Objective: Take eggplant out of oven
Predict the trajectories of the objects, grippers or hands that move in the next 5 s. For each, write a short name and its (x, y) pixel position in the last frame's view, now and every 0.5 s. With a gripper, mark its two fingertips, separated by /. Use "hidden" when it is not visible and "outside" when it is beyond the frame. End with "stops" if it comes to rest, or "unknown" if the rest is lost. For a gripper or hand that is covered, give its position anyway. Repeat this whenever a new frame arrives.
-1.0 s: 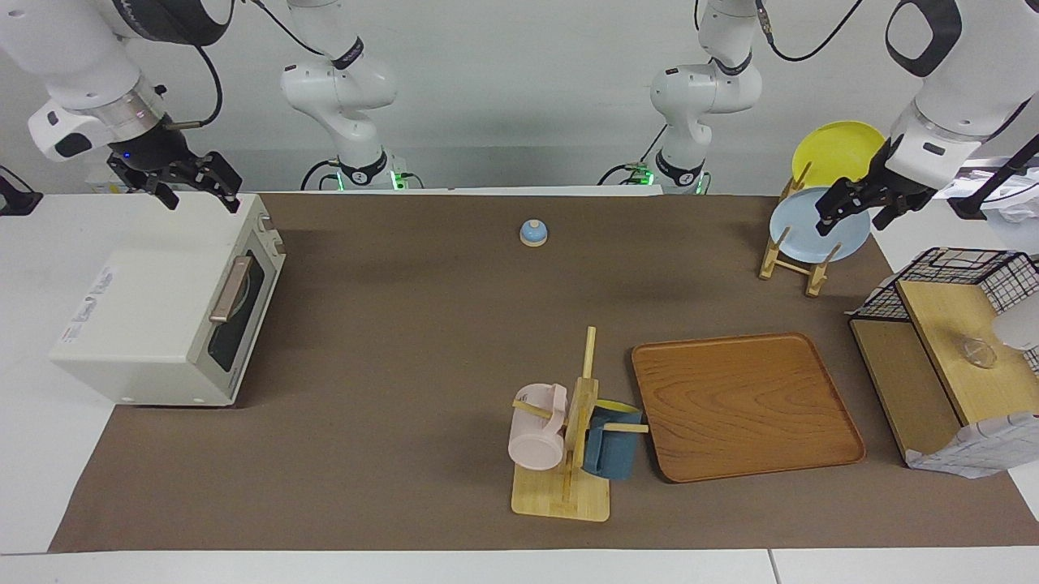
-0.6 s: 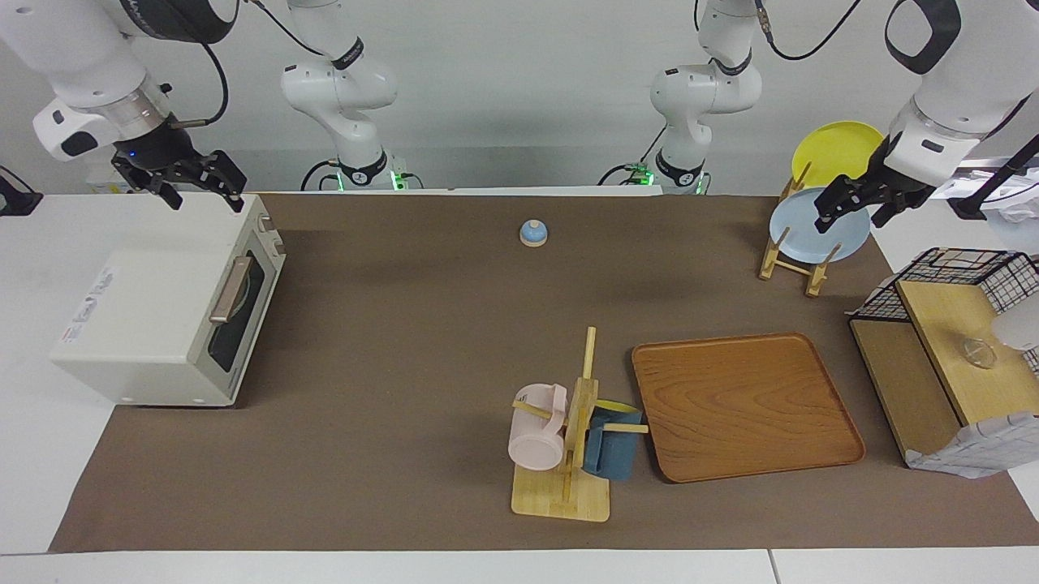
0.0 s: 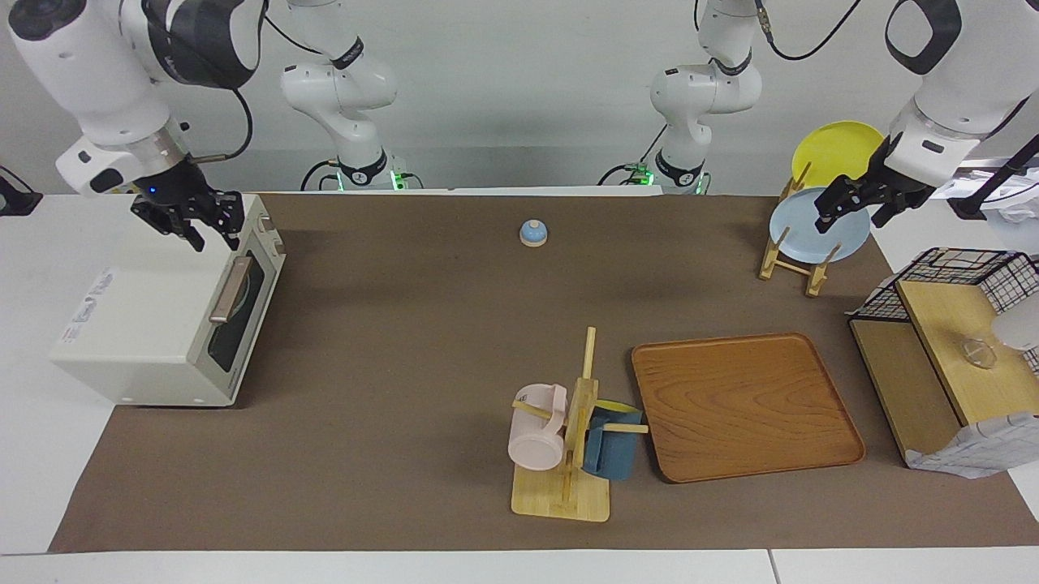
toaster oven door: (239, 310) (239, 310) (246, 311) (289, 329) (294, 336) stops
green plate: hidden hidden hidden (247, 298) (247, 298) (247, 298) (247, 298) (247, 298) (284, 299) (346, 300) (472, 309)
dark eggplant: hidden hidden hidden hidden (252, 305) (252, 305) (252, 305) (252, 305) (285, 304) (342, 303) (466, 308)
robot's right gripper: (205, 245)/(237, 245) (230, 284)/(231, 284) (248, 292)/(249, 292) (332, 346)/(332, 346) (375, 347)/(382, 347) (295, 307)/(325, 317) (284, 304)/(314, 313) (284, 299)/(313, 308) (292, 302)/(299, 304) (366, 297)/(367, 298) (549, 314)/(550, 314)

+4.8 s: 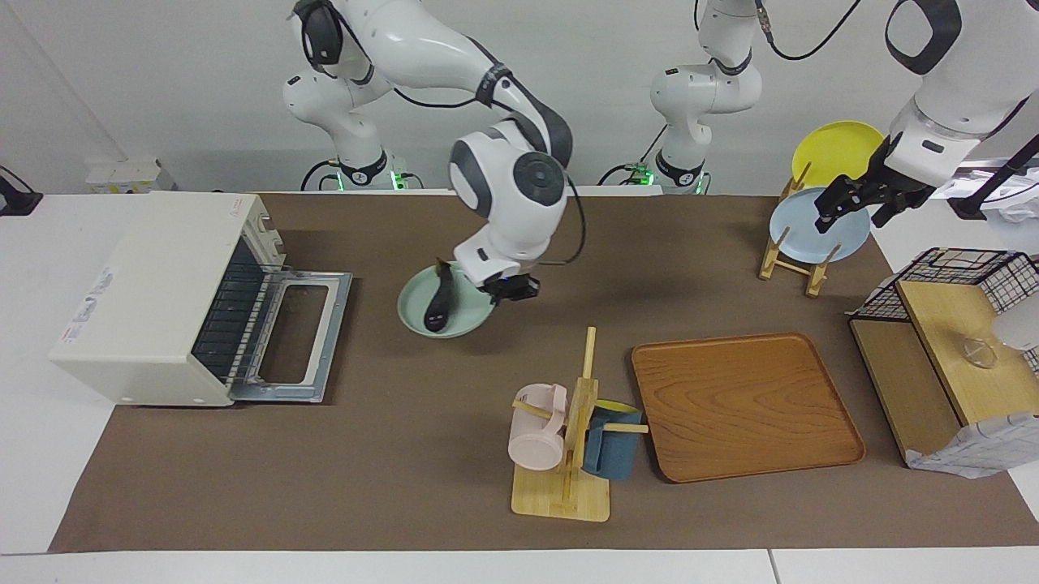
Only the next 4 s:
toaster oven door: (294, 336) (294, 336) (294, 336) (294, 336) (292, 333) (277, 324) (241, 310) stops
green plate: (446, 302) (516, 321) (540, 328) (541, 328) (541, 328) (541, 331) (544, 341) stops
dark eggplant: (440, 300) (511, 322) (534, 329) (534, 329) (535, 330) (559, 341) (660, 380) (767, 411) (750, 412)
robot's left gripper: (825, 228)/(880, 221) (813, 216)/(867, 209) (705, 277)/(751, 268) (553, 326)/(592, 316) (529, 325)/(568, 317) (529, 324)/(553, 319) (668, 375)/(681, 370) (757, 398)/(771, 397) (751, 392)/(787, 389)
robot's right gripper: (496, 299)/(497, 299) (577, 336)/(582, 338) (510, 319)/(533, 326) (374, 329)/(374, 329) (348, 334)/(348, 334) (321, 319)/(321, 319) (224, 281)/(245, 281) (176, 196)/(236, 196) (190, 214)/(250, 213)

